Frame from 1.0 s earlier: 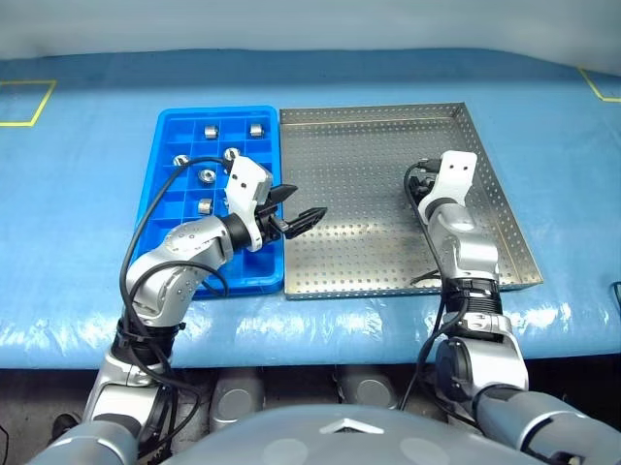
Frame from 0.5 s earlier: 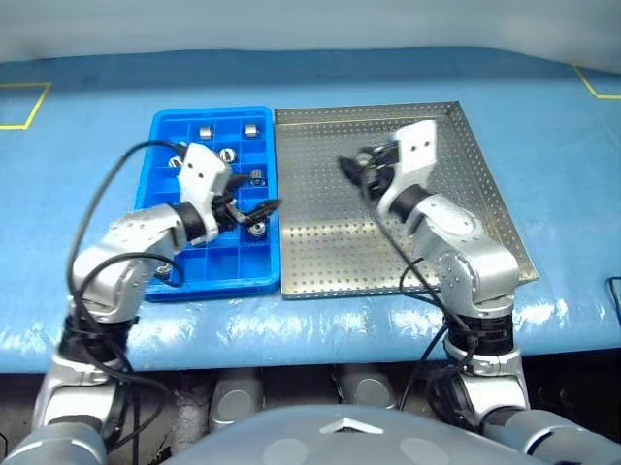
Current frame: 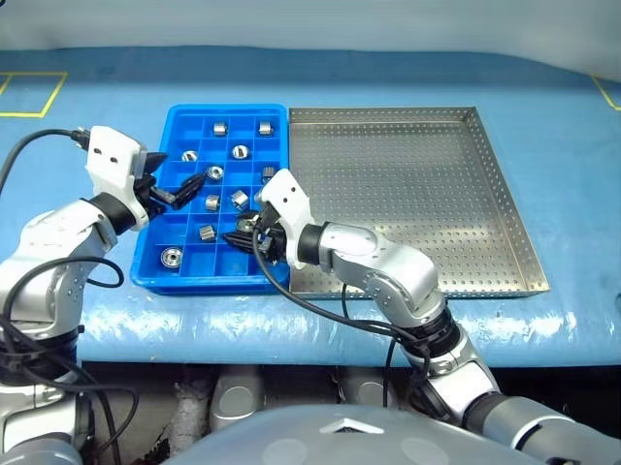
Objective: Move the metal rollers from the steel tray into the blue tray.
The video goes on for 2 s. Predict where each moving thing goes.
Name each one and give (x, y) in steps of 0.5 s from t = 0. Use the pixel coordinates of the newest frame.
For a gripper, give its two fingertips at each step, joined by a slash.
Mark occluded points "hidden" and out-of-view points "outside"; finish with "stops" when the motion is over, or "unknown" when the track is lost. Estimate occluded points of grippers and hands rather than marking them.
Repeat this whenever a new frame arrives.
metal roller: (246, 224) (234, 248) (232, 264) (229, 266) (228, 268)
left gripper: (168, 155)/(207, 174) (176, 159)/(215, 179) (208, 164)/(244, 185) (247, 169)/(278, 194) (249, 169)/(279, 194)
right gripper: (222, 235)/(239, 216) (211, 246)/(234, 223) (258, 225)/(291, 199) (353, 210)/(386, 185) (373, 210)/(406, 184)

